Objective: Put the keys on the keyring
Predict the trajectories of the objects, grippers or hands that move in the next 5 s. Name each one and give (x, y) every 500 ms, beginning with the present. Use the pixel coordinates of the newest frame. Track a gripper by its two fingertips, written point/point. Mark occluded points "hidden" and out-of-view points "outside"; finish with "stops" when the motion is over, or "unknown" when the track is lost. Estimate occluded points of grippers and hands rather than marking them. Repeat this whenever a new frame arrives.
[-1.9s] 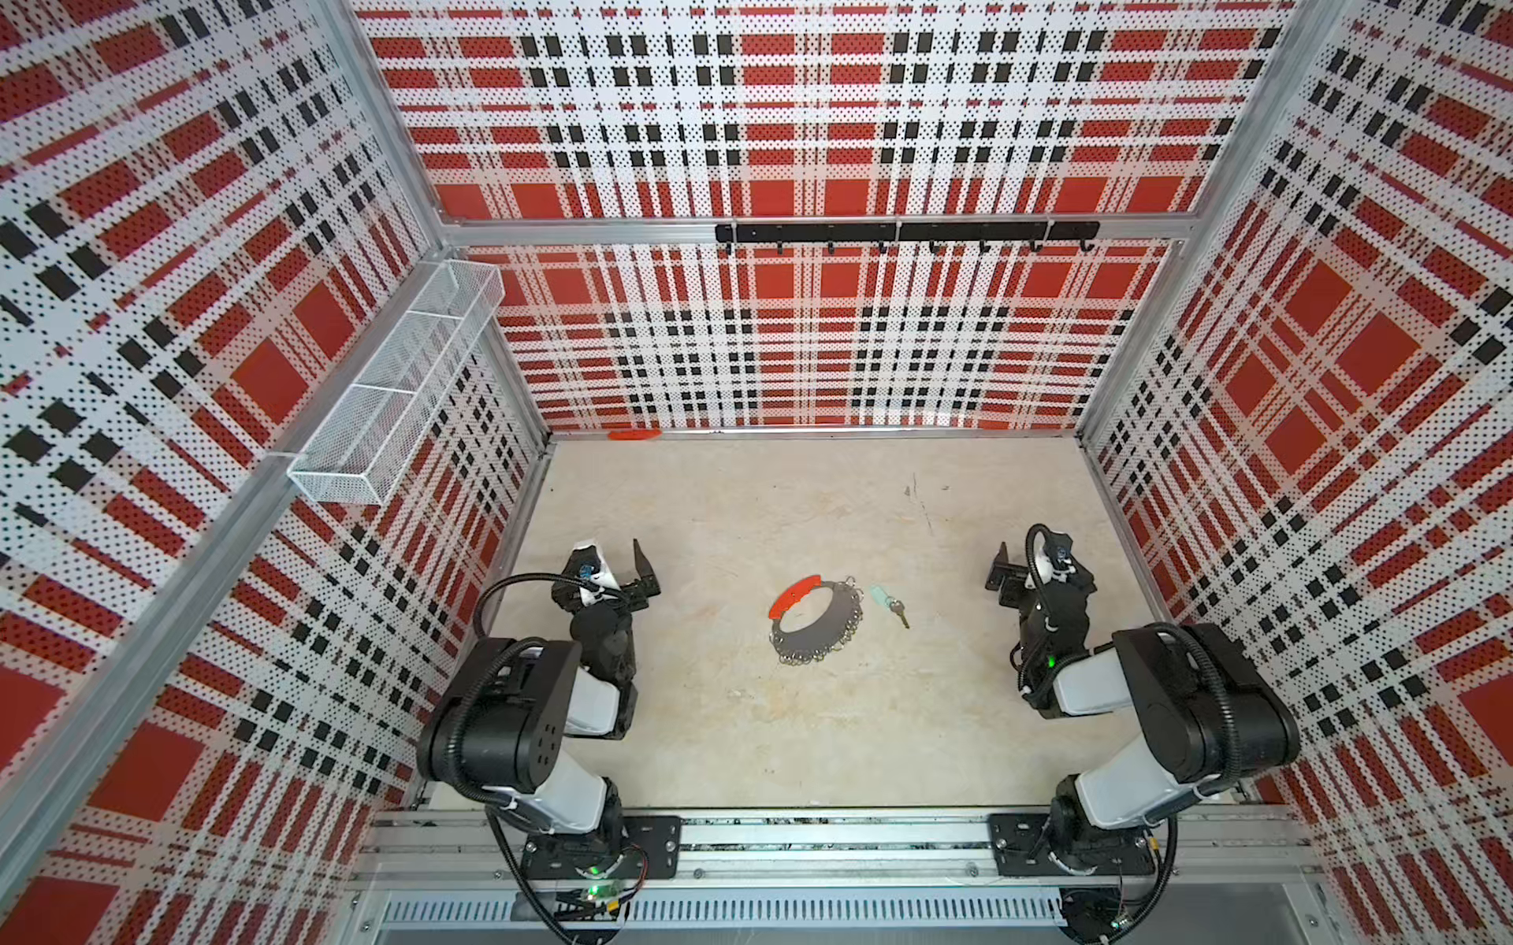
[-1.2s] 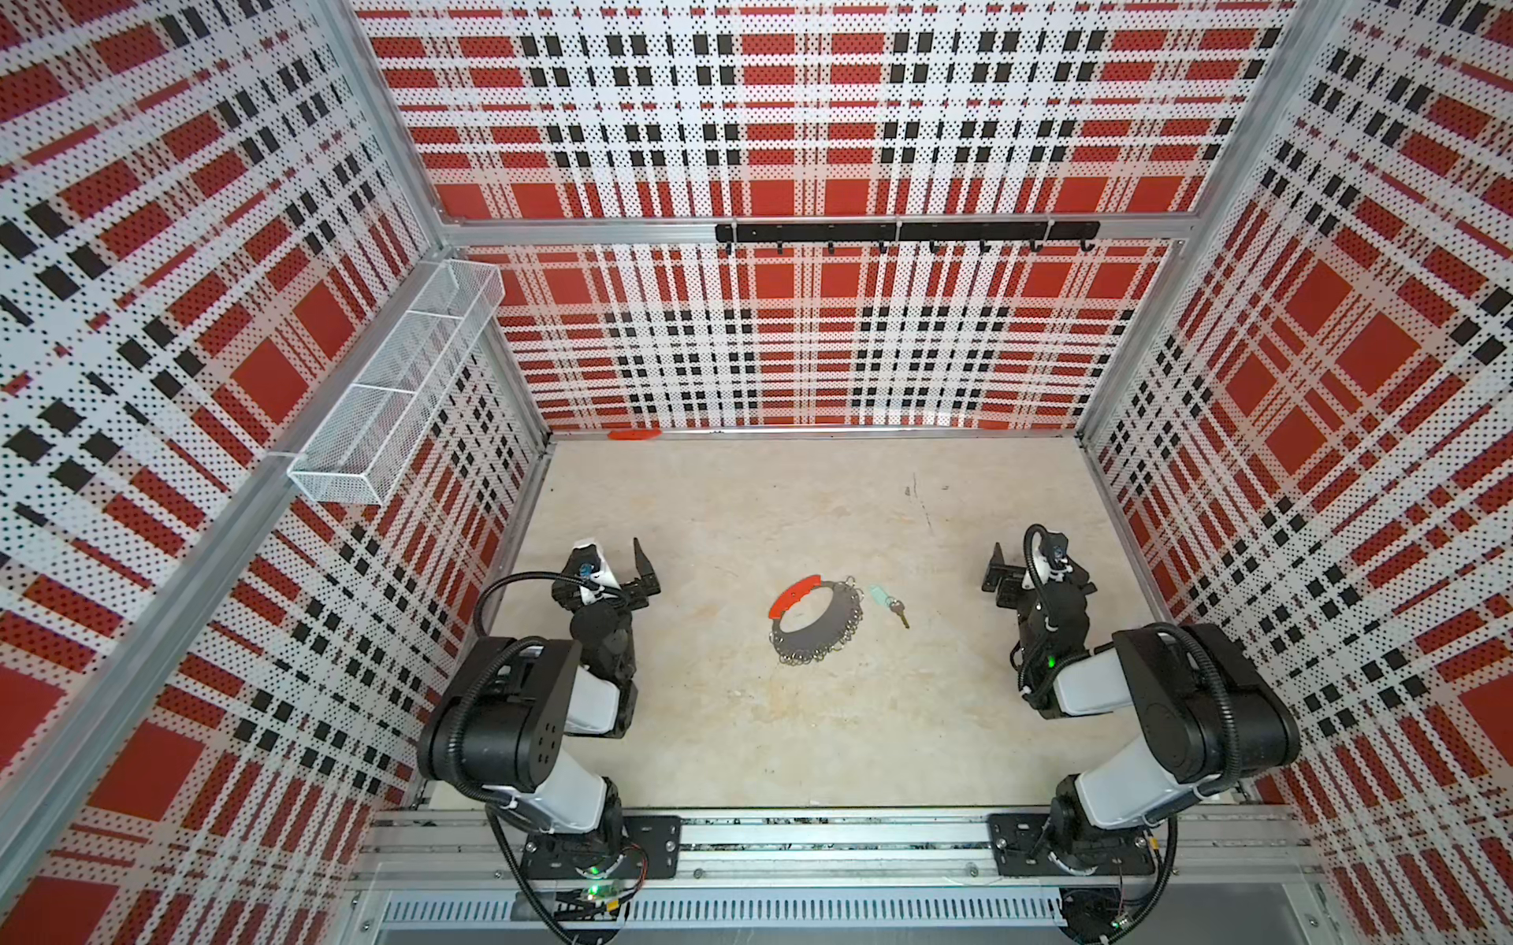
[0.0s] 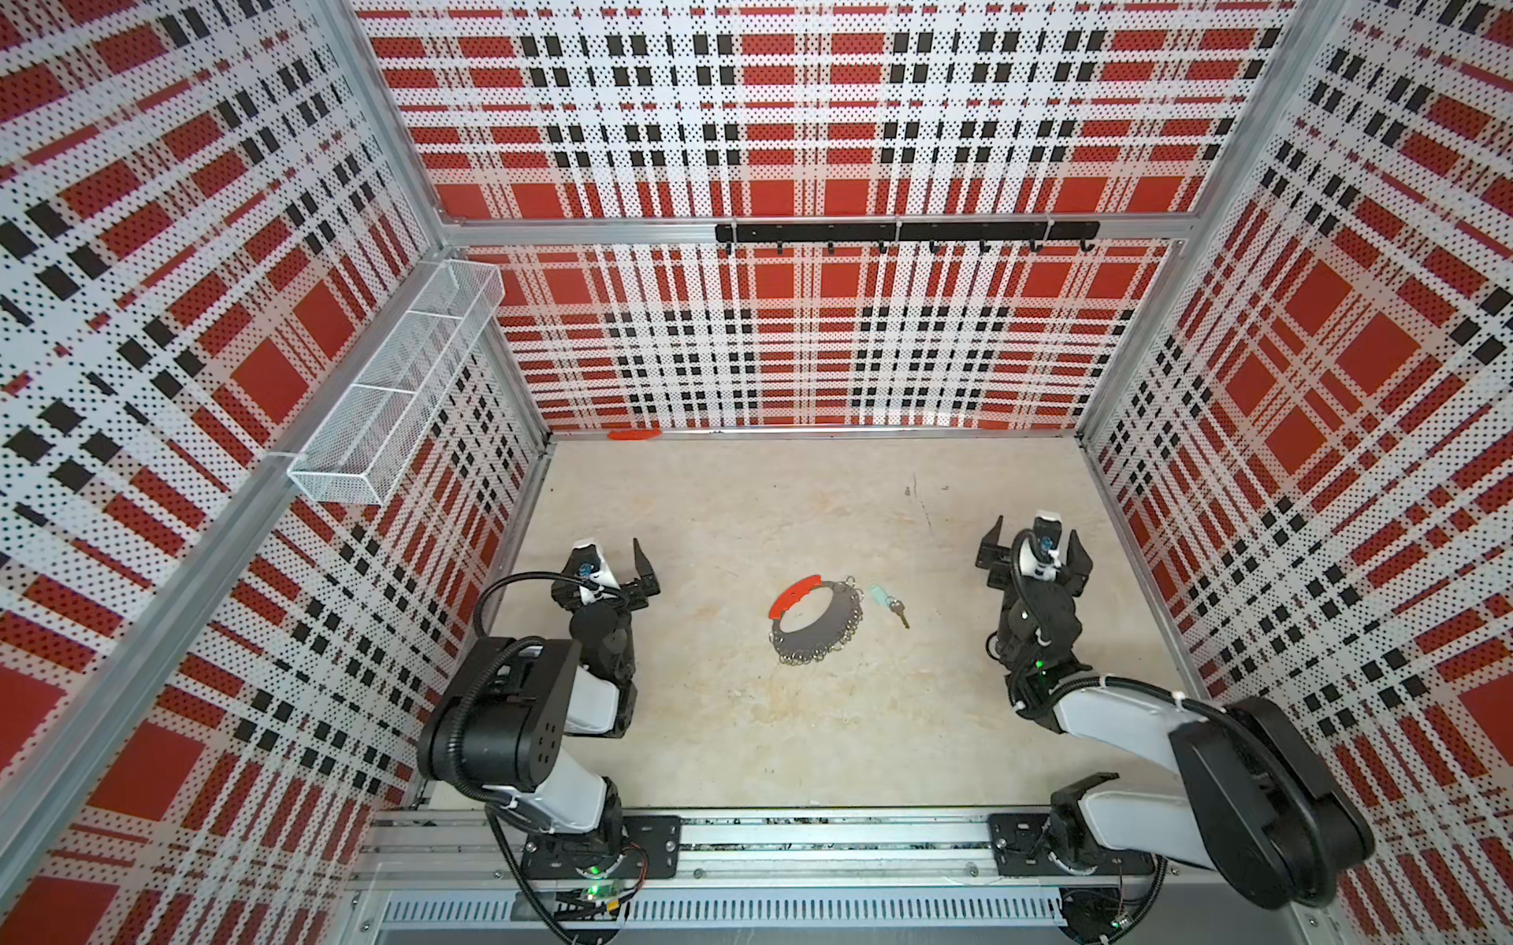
robot's left gripper: (575, 558)/(634, 544) (574, 562)/(634, 547) (629, 487)/(695, 466) (716, 515)/(765, 504) (844, 574)/(868, 570) (849, 582)/(870, 577) (839, 585)/(858, 579) (842, 585)/(860, 579) (845, 586)/(860, 582) (837, 576)/(856, 572) (869, 540)/(889, 547)
robot's right gripper: (1002, 517)/(1069, 531) (982, 532)/(1038, 554) (950, 564)/(999, 578) (937, 559)/(987, 572) (956, 558)/(1001, 575) stops

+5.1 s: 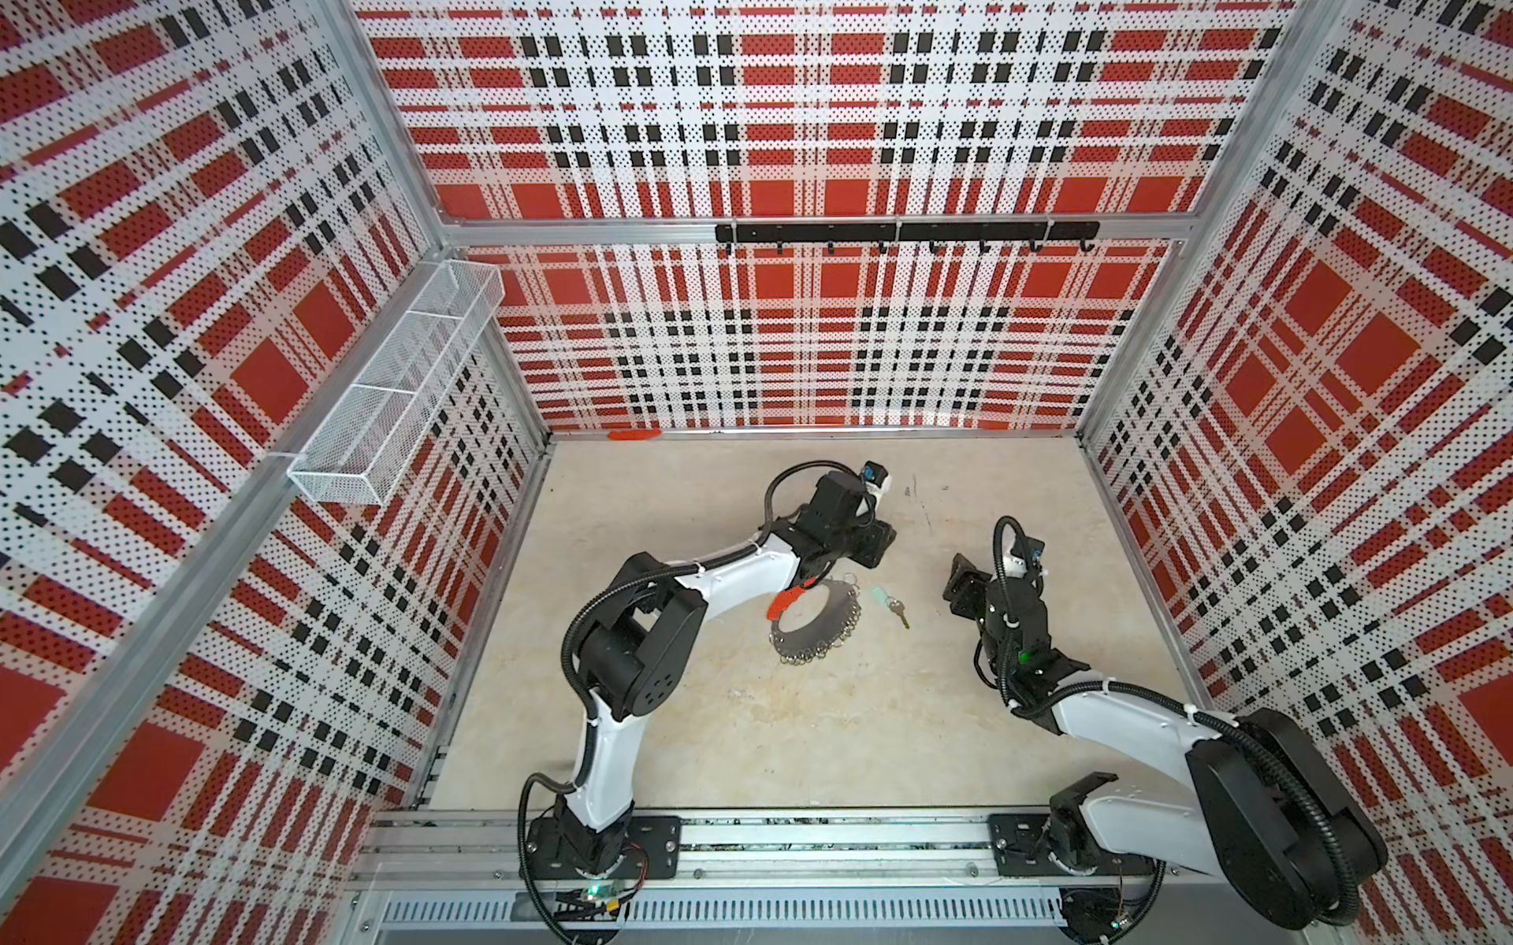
metal keyring holder with red handle: (816, 619) (816, 619) (816, 619) (819, 617) (819, 618) (837, 586) (870, 521) (870, 508) stops
robot's left gripper: (873, 525)/(892, 536) (840, 550)/(848, 556) (848, 575)/(857, 582) (855, 580)/(856, 581) (853, 578)/(853, 578) (852, 543)/(852, 544) (867, 486)/(867, 486) (854, 469)/(854, 470) (858, 462)/(858, 462) (855, 454)/(855, 454) (853, 446)/(854, 446)
robot's right gripper: (959, 556)/(996, 569) (959, 556)/(996, 569) (958, 556)/(994, 568) (958, 556)/(994, 568) (962, 556)/(996, 567) (956, 552)/(1001, 566) (932, 515)/(955, 522) (912, 455)/(927, 459) (892, 449)/(905, 452) (887, 438)/(898, 438) (875, 442)/(882, 440)

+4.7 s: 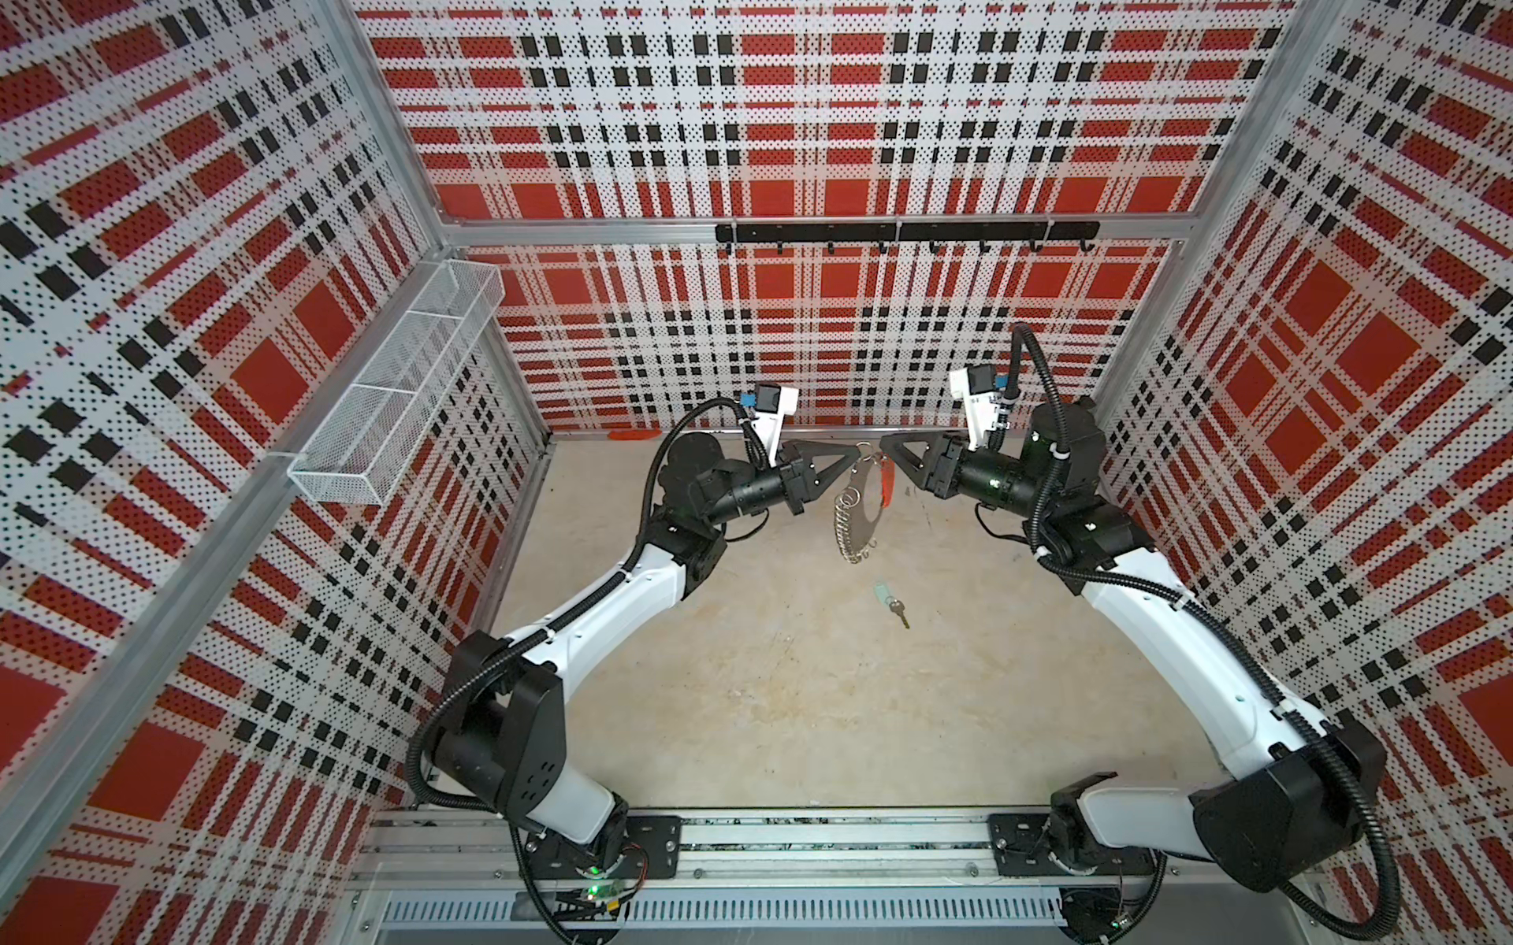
metal keyring holder with red handle: (863, 506) (865, 506) (866, 507) (864, 499) (859, 489) (868, 480) (873, 474) (875, 481) (856, 464) stops
robot's left gripper: (854, 450)/(854, 451) (854, 446)/(854, 446) (856, 444)/(856, 445) (856, 443)/(856, 443) (853, 437)/(856, 439) (815, 422)/(823, 425) (833, 413)/(839, 418) (855, 411)/(860, 417) (864, 414)/(865, 415) (867, 424)/(867, 424) (855, 408)/(855, 408)
robot's right gripper: (883, 441)/(891, 440) (873, 442)/(879, 441) (873, 444)/(876, 443) (872, 442)/(875, 441) (871, 438)/(871, 438) (880, 418)/(880, 418) (879, 408)/(879, 408) (877, 409)/(876, 409) (872, 414)/(872, 414) (878, 420)/(879, 417) (912, 426)/(947, 424)

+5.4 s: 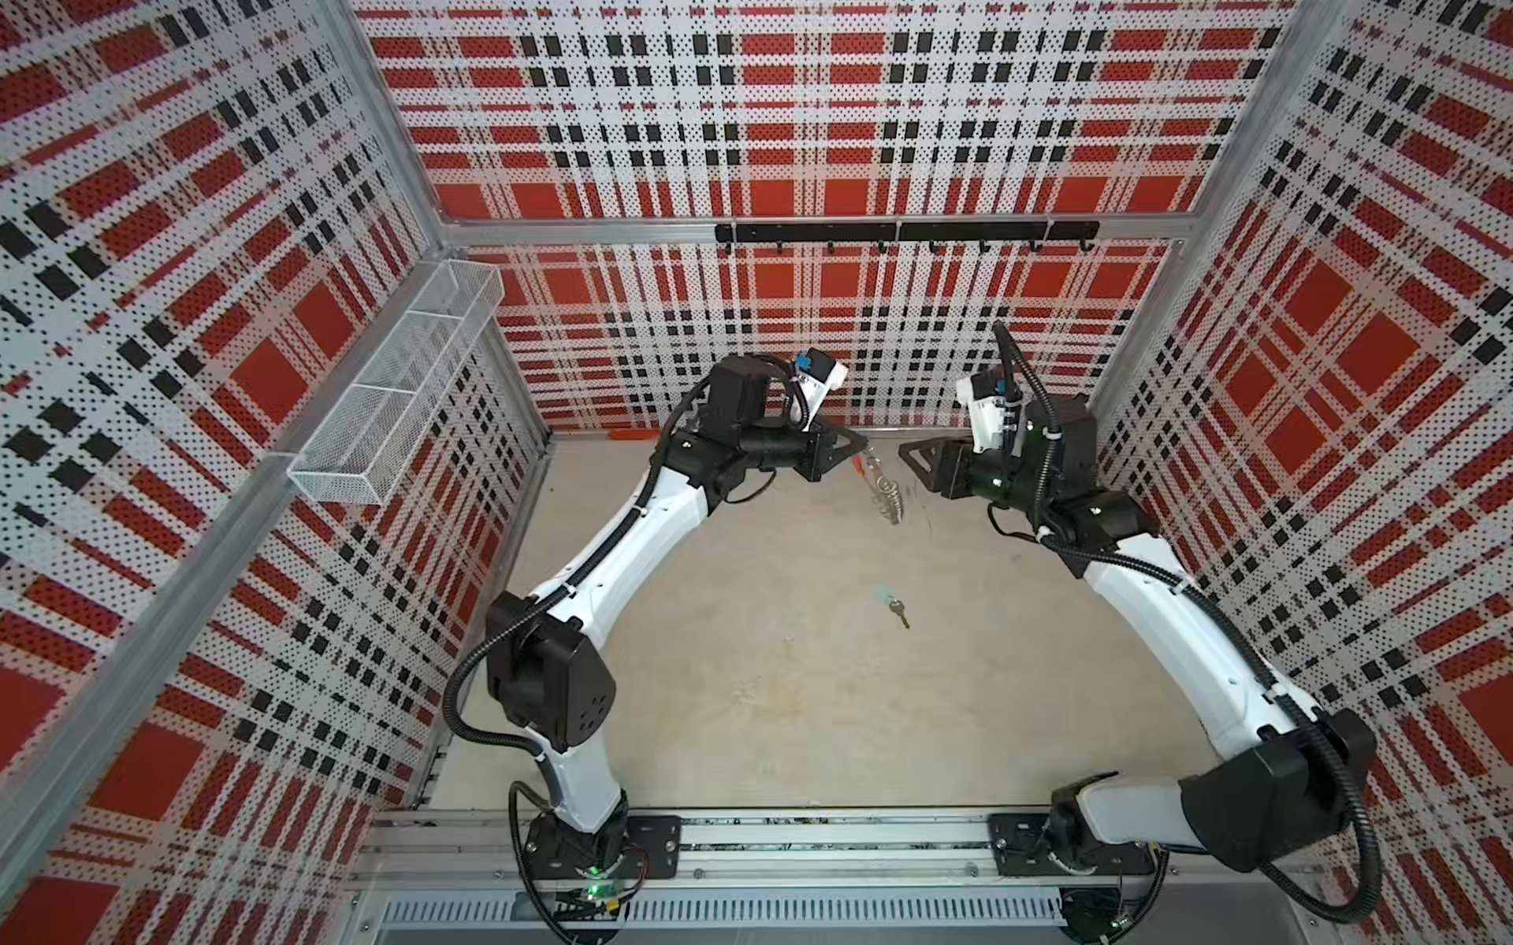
metal keyring holder with red handle: (880, 484) (846, 529) (853, 528) (861, 527) (865, 515) (876, 509) (874, 512) (867, 499) (865, 512) stops
robot's left gripper: (867, 445)/(867, 445) (867, 484)/(867, 484) (861, 474)/(861, 474) (865, 467)/(865, 467) (865, 466)/(865, 466) (866, 467)/(866, 467) (867, 465)/(867, 466) (869, 464)/(869, 464) (869, 464)/(869, 464) (866, 460)/(871, 467) (800, 431)/(810, 434)
robot's right gripper: (903, 449)/(922, 448) (892, 470)/(901, 469) (882, 472)/(886, 469) (879, 474)/(882, 472) (876, 472)/(879, 470) (880, 463)/(882, 460) (878, 465)/(880, 462) (872, 468)/(874, 465) (871, 468)/(871, 468) (871, 471)/(871, 470) (885, 467)/(885, 467)

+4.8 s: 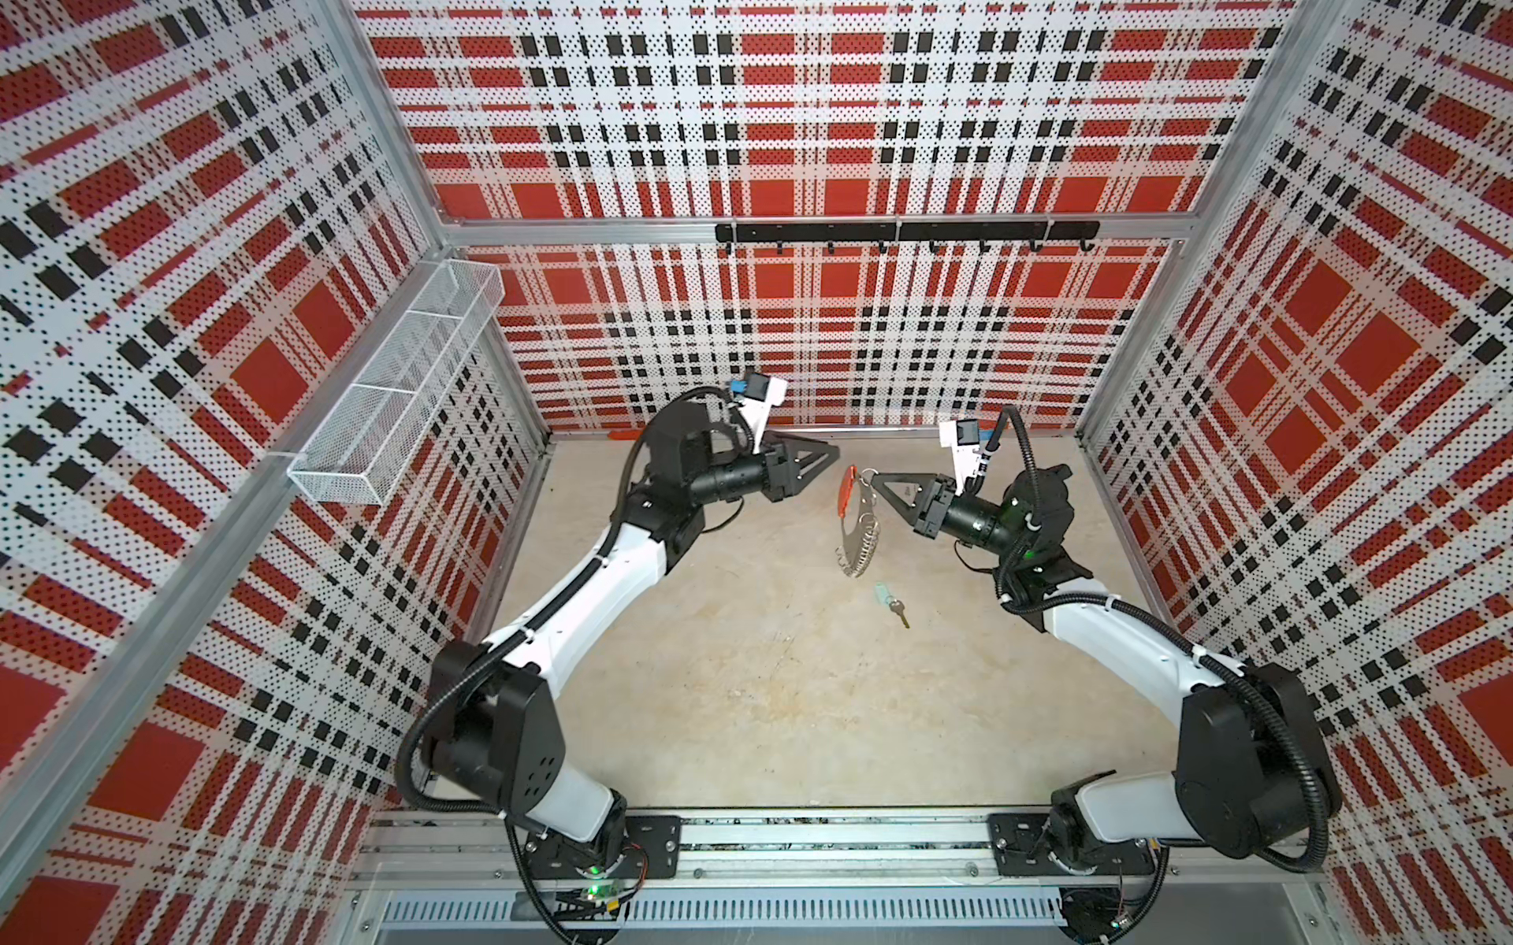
robot's left gripper: (824, 446)/(834, 452) (833, 458)/(843, 462) (839, 452)/(844, 460) (843, 456)/(849, 463) (848, 461)/(851, 465) (850, 459)/(850, 460) (855, 463)/(855, 463) (861, 474)/(861, 474) (863, 484)/(863, 484) (863, 486)/(863, 486) (874, 477)/(874, 477)
robot's right gripper: (875, 478)/(875, 478) (891, 452)/(891, 452) (870, 462)/(870, 462) (859, 468)/(859, 468) (858, 464)/(858, 464) (855, 463)/(855, 463) (874, 457)/(878, 451) (867, 474)/(871, 468) (869, 481)/(873, 476) (886, 470)/(893, 462) (883, 483)/(886, 477)

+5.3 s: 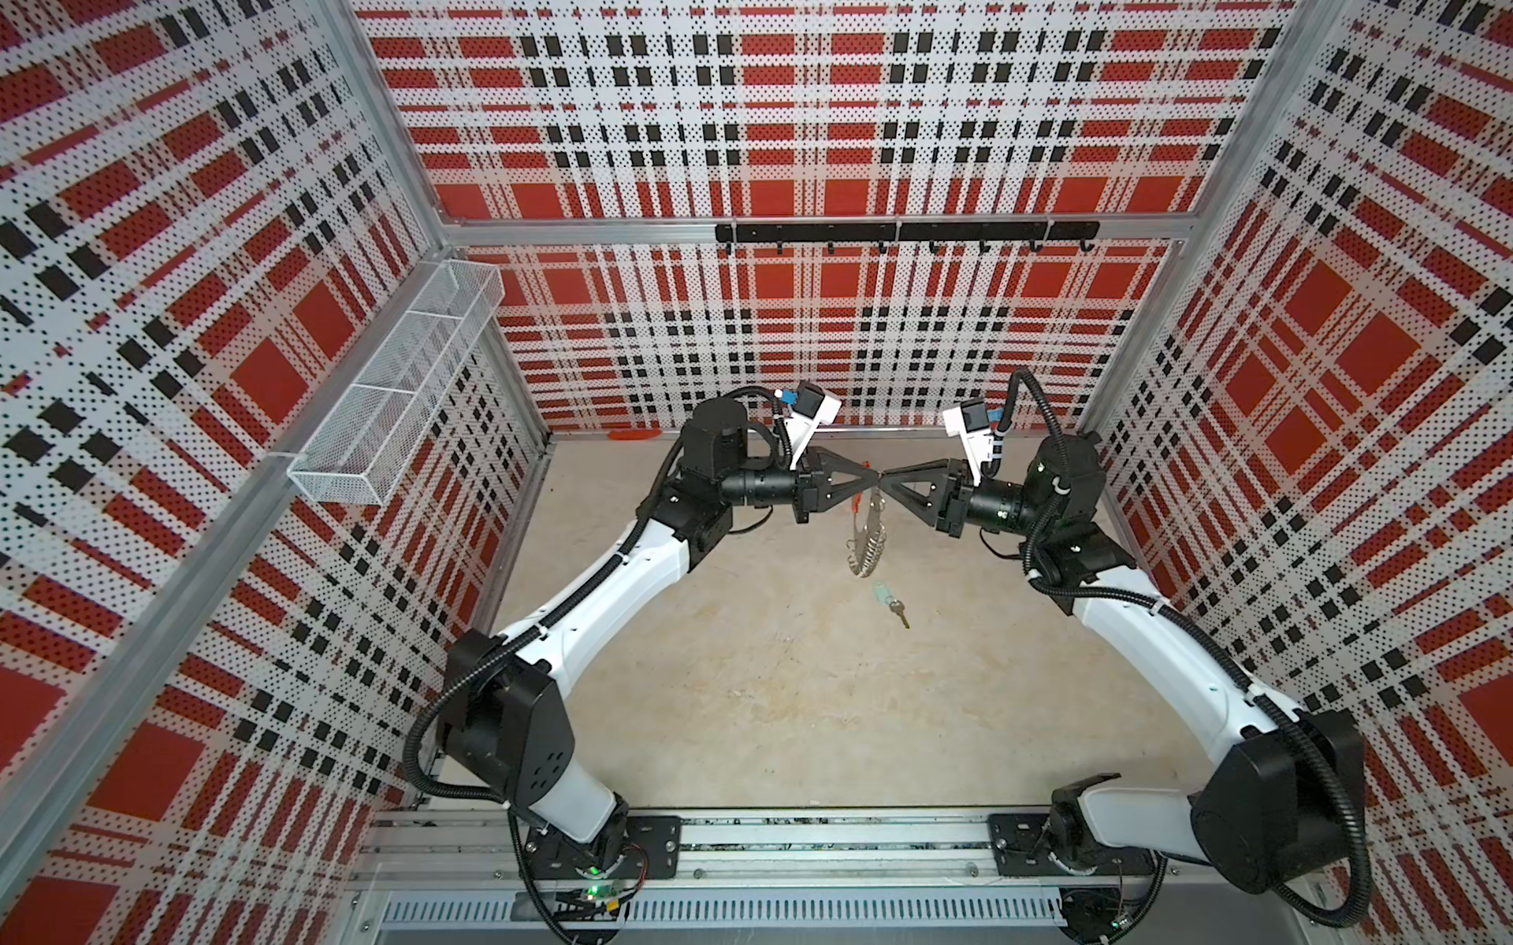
metal keyring holder with red handle: (865, 529) (868, 527) (863, 516) (862, 526) (863, 530) (861, 528) (853, 524) (855, 525) (857, 529) (840, 526) (820, 520)
robot's left gripper: (877, 479)/(877, 479) (858, 461)/(863, 467) (826, 458)/(833, 465) (857, 469)/(858, 477) (856, 469)/(857, 475) (856, 470)/(856, 471) (858, 470)/(858, 471) (860, 471)/(860, 471) (861, 468)/(861, 468) (835, 476)/(835, 476) (820, 477)/(821, 478)
robot's right gripper: (880, 483)/(881, 479) (878, 485)/(878, 485) (880, 472)/(880, 472) (869, 477)/(869, 477) (866, 479)/(866, 478) (864, 476)/(864, 475) (862, 476)/(862, 475) (866, 479)/(867, 472) (946, 547)/(975, 549) (918, 593)/(939, 599) (892, 606)/(912, 612)

